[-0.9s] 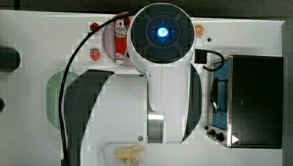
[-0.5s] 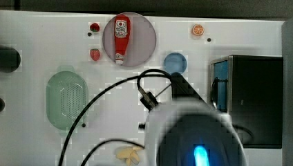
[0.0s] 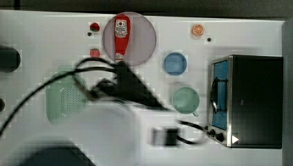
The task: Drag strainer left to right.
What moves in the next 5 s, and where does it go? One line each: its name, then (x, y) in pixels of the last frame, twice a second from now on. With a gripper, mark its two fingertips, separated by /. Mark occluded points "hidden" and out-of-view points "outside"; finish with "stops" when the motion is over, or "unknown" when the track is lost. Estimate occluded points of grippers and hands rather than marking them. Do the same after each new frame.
green oval strainer: (67, 100) (67, 100) (67, 100) (69, 100) (72, 99) (74, 99) (80, 97) (87, 95) (99, 94) (121, 94) (137, 94)
gripper: (137, 120)/(112, 92) (73, 119)/(59, 97) (48, 127)/(40, 104) (52, 115)/(50, 95) (84, 116)/(85, 97) (77, 108)/(78, 90) (86, 111)/(87, 93) (95, 109)/(98, 91) (111, 109)/(113, 91) (132, 109)/(134, 91) (149, 106)/(151, 88)

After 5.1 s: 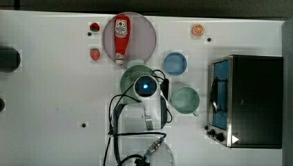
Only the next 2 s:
green oval strainer: (141, 94) (151, 96) stops
gripper: (152, 108)/(154, 90) (161, 110)/(162, 92) (156, 103)/(154, 83) (158, 112)/(147, 87) (173, 118)/(148, 88)

